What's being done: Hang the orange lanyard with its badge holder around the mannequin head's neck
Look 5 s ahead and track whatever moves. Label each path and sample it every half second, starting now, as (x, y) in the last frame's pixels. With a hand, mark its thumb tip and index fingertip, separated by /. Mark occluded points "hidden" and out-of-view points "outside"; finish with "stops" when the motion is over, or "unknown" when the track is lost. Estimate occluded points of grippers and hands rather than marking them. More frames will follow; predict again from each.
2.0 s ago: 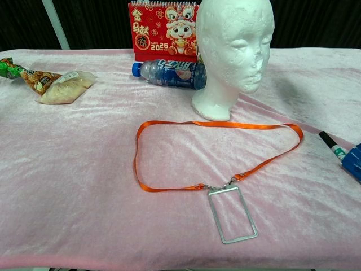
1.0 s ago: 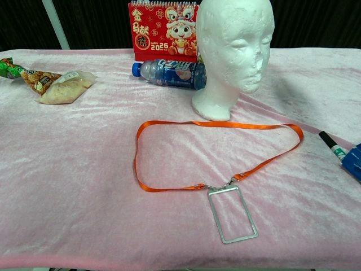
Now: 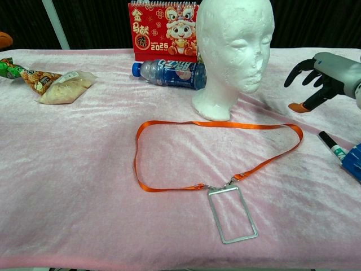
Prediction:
left robot hand: (12, 41)/(14, 0) (18, 60)/(25, 6) (26, 73)/(36, 18) (30, 79)/(43, 29) (30, 82)/(43, 37) (38, 80)/(50, 37) (88, 81)/(94, 65) (132, 108)/(132, 96) (146, 117)/(144, 106) (152, 121)/(151, 112) (149, 124)/(148, 119)
right robot hand: (289, 106)/(285, 86) (282, 122)/(280, 108) (280, 127)/(281, 119) (278, 128)/(281, 123) (278, 124)/(280, 121) (275, 125)/(278, 121) (272, 123)/(276, 120) (272, 124)/(275, 121) (273, 124)/(277, 121) (275, 124)/(278, 121) (278, 123)/(282, 120)

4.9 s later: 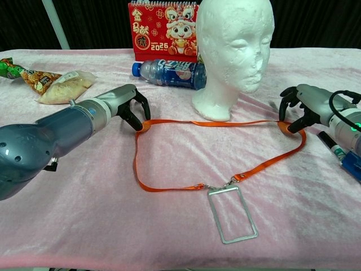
orange lanyard with badge holder: (219, 168) (219, 168) (218, 167) (219, 158) (228, 136) (240, 99) (238, 72) (234, 59) (223, 58) (212, 63) (204, 72)
left robot hand: (149, 124)/(148, 119) (150, 124)/(149, 121) (156, 120)/(155, 117) (162, 101)/(161, 97) (163, 75)/(162, 70) (164, 22)/(162, 17) (161, 7)/(159, 5) (158, 0)/(156, 0) (153, 0)/(150, 0) (140, 6)/(137, 4) (131, 30)/(128, 27)
right robot hand: (278, 123)/(281, 120) (279, 123)/(282, 120) (277, 121)/(280, 118) (288, 99)/(292, 96) (315, 57)/(320, 53) (322, 17)/(328, 12) (316, 5)/(320, 4) outside outside outside (262, 17)/(261, 12)

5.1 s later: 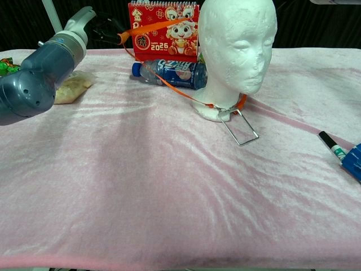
orange lanyard with badge holder: (202, 73) (205, 99) (205, 99) (205, 99) (205, 99) (205, 99) (205, 99) (205, 99) (205, 100) (205, 102) (204, 107)
left robot hand: (129, 34)/(126, 31) (144, 53)/(137, 28) (133, 37)/(121, 0) (40, 55)/(28, 0) outside outside outside outside outside outside outside
right robot hand: (262, 17)/(261, 12) (270, 18)/(267, 0) (317, 10)/(319, 0) outside outside (328, 113)/(304, 110) (278, 124)/(261, 120) (260, 131)/(245, 128) (251, 138)/(236, 137) (246, 142)/(233, 145) (245, 139)/(237, 152)

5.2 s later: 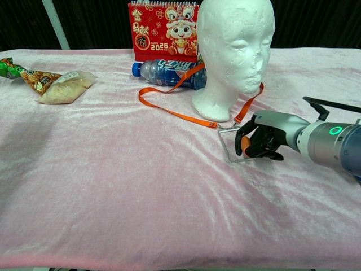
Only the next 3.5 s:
orange lanyard with badge holder: (204, 108) (204, 108) (205, 109) (206, 112) (212, 120) (219, 128) (221, 132) (221, 133)
right robot hand: (245, 137)/(239, 154) (258, 141)/(242, 150) (260, 152)/(243, 158) (262, 163)/(244, 168) (272, 181)/(252, 185) (287, 198)/(263, 202) (311, 180)/(288, 169) (341, 142)/(323, 106)

